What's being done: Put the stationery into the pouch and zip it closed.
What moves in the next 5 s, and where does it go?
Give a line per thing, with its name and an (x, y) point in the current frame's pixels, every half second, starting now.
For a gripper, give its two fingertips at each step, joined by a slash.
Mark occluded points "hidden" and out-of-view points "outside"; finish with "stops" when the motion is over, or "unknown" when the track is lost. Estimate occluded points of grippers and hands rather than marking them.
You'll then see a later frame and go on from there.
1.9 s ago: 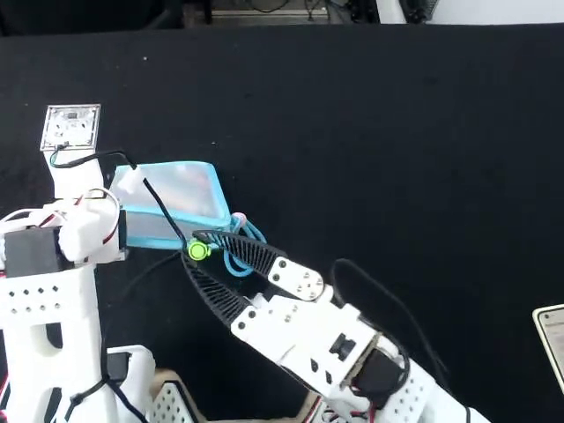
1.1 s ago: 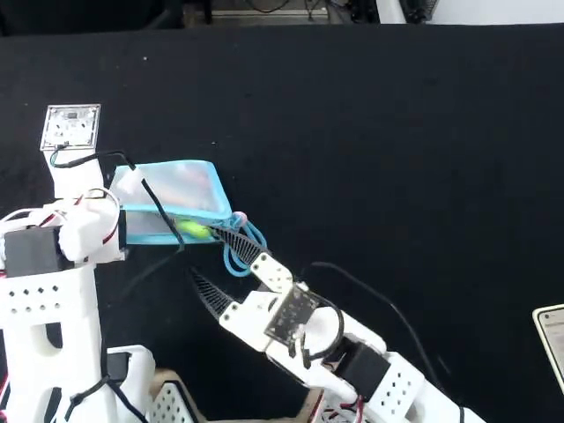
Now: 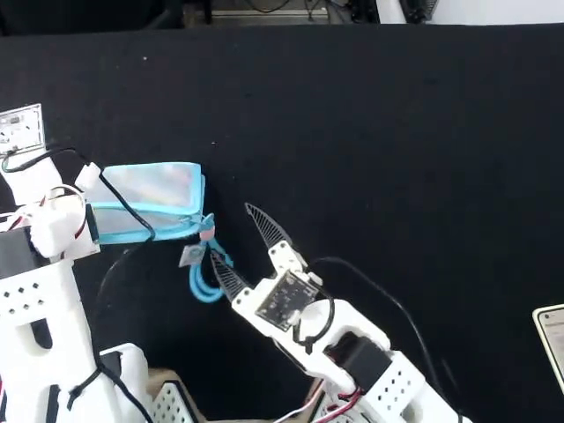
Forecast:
right gripper: (211, 249)/(245, 203) (197, 247)/(231, 205) (197, 235)/(230, 184) (201, 227)/(212, 197) (188, 238)/(204, 216) (187, 244)/(204, 223) (190, 249)/(206, 228) (191, 249)/(205, 226) (191, 244)/(203, 224) (192, 247)/(205, 228) (191, 246)/(205, 230)

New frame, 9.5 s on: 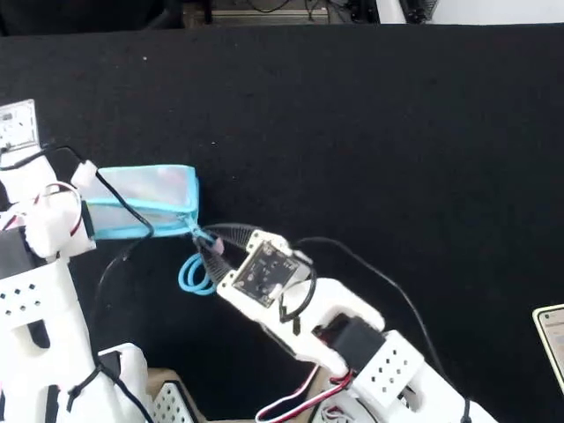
translucent pouch with blue trim: (138, 202) (143, 203) (137, 200) (141, 209) (143, 213) (143, 210) (143, 209) (143, 209) (143, 208) (144, 207) (147, 200)
green marker: hidden (130, 204) (126, 210) (127, 215) (128, 218) (127, 216) (127, 216) (127, 216) (127, 216) (131, 216) (154, 217)
left gripper: (80, 203)/(86, 204) (86, 199)/(93, 200) (80, 201)/(86, 202) (80, 202)/(86, 203) (80, 203)/(86, 204) (79, 203)/(86, 204) (79, 203)/(86, 204) (79, 203)/(86, 204) (79, 203)/(86, 204) (78, 199)/(84, 199) (69, 179)/(79, 175)
right gripper: (196, 236)/(203, 227) (199, 197)/(204, 188) (192, 173)/(197, 165) (206, 215)/(212, 205) (211, 237)/(220, 222) (203, 229)/(220, 205) (202, 228)/(221, 204) (199, 229)/(212, 212) (209, 225)/(217, 206) (214, 211)/(219, 191) (185, 164)/(188, 153)

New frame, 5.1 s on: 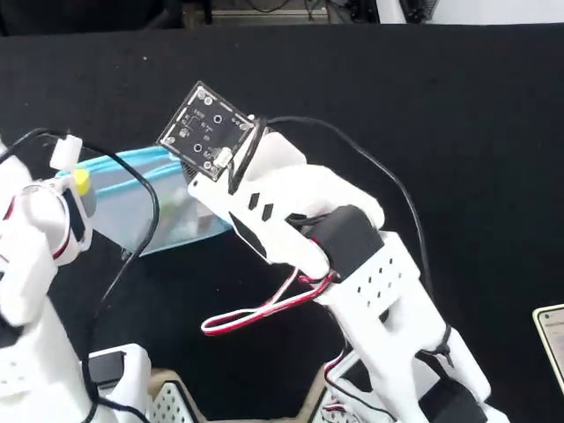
translucent pouch with blue trim: (148, 199) (145, 199) (142, 199) (138, 203) (139, 217) (143, 218) (135, 220) (129, 224) (129, 224) (125, 215) (127, 218)
left gripper: (67, 174)/(78, 170) (64, 178)/(84, 175) (60, 181)/(90, 179) (49, 180)/(86, 176) (38, 160)/(72, 148) (67, 167)/(102, 160) (81, 220)/(121, 219) (129, 253)/(182, 291) (129, 253)/(182, 291) (84, 251)/(134, 259) (71, 269)/(123, 272)
right gripper: (179, 155)/(182, 145) (175, 162)/(178, 152) (171, 169)/(174, 159) (164, 181)/(168, 170) (154, 209)/(158, 197) (150, 220)/(154, 207) (143, 218)/(146, 204) stops

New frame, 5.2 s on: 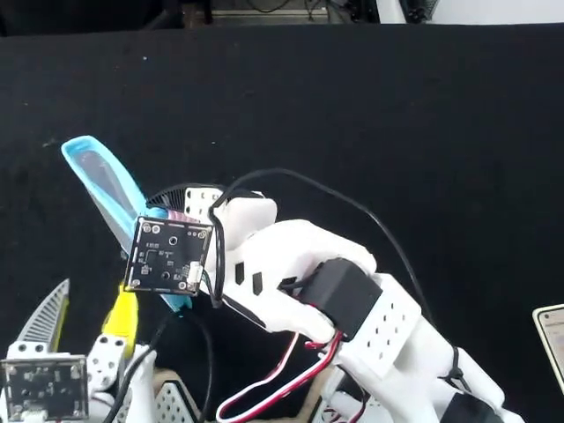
translucent pouch with blue trim: (129, 220) (124, 220) (118, 220) (117, 216) (116, 208) (131, 213) (161, 224) (166, 221) stops
left gripper: (69, 278)/(123, 281) (82, 263)/(135, 274) (95, 248)/(148, 266) (98, 238)/(146, 259) (93, 239)/(125, 252) (118, 251)/(133, 258) (154, 261)/(164, 270) (158, 255)/(168, 264) (159, 252)/(170, 262) stops
right gripper: (143, 218)/(146, 204) (143, 217)/(147, 203) (144, 216)/(148, 202) (145, 216)/(148, 202) (150, 226)/(154, 212) (177, 253)/(182, 237) (209, 275)/(214, 257) (207, 280)/(215, 260) (202, 282)/(213, 258) (206, 270)/(215, 249) (211, 260)/(218, 241)

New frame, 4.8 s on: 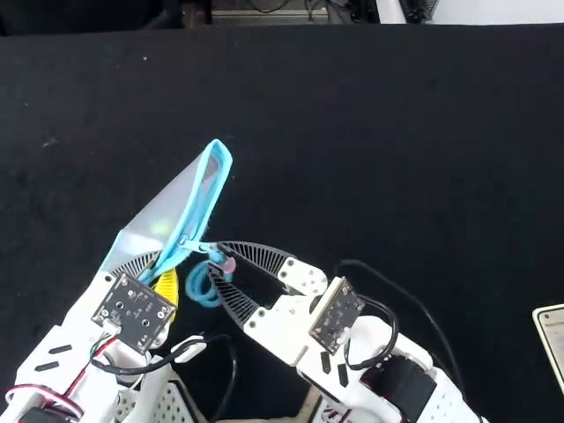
right gripper: (208, 263)/(216, 243) (215, 255)/(222, 237) (225, 245)/(233, 228) (238, 233)/(252, 214) (196, 273)/(222, 237) (186, 265)/(207, 238) (187, 263)/(208, 231) (189, 263)/(209, 228) (216, 237)/(225, 216) (240, 214)/(247, 186) (250, 196)/(259, 165)

